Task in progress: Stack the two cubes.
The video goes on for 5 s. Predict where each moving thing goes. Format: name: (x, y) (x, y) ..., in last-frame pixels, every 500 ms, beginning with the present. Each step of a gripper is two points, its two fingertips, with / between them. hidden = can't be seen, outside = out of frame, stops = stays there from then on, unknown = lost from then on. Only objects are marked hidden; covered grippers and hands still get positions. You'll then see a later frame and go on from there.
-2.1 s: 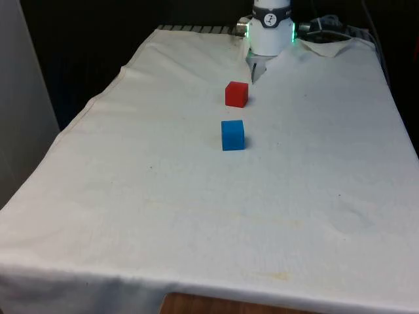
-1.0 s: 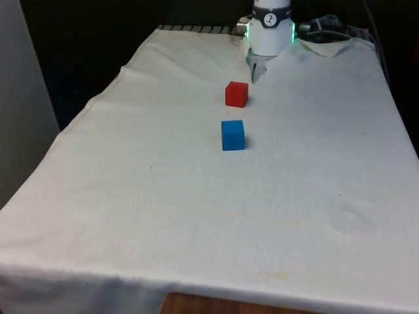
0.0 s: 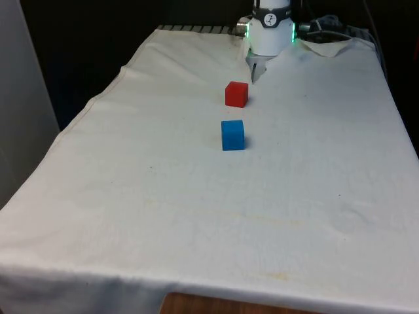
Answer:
black robot gripper: (258, 7)/(301, 8) (253, 13)/(295, 14) (248, 22)/(290, 23) (247, 30)/(287, 32) (246, 36)/(285, 37) (238, 48)/(276, 49) (232, 61)/(268, 61) (232, 67)/(267, 69) (231, 71)/(265, 73) (226, 77)/(260, 80) (223, 82)/(257, 85)

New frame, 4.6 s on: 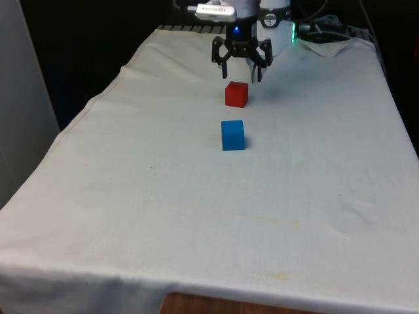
red cube: (236, 94) (236, 94) (236, 94) (236, 94) (236, 94) (232, 94) (231, 89) (231, 82) (231, 75) (231, 68) (230, 71)
black robot gripper: (225, 78)/(259, 81) (222, 82)/(257, 86) (220, 87)/(254, 91) (218, 90)/(251, 95) (217, 93)/(248, 98) (221, 96)/(244, 99) (221, 92)/(243, 94) (220, 86)/(243, 88) (219, 79)/(244, 81) (218, 72)/(244, 74) (217, 75)/(244, 77)

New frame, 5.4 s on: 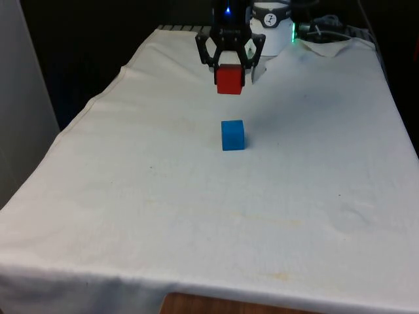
red cube: (229, 79) (231, 89) (232, 97) (237, 107) (239, 114) (231, 115) stops
black robot gripper: (215, 84)/(243, 86) (217, 94)/(245, 96) (218, 103)/(246, 105) (224, 112)/(251, 114) (226, 120)/(253, 122) (218, 120)/(244, 122) (215, 120)/(244, 123) (212, 117)/(250, 120) (212, 110)/(256, 113) (225, 90)/(272, 91) (238, 71)/(287, 70)

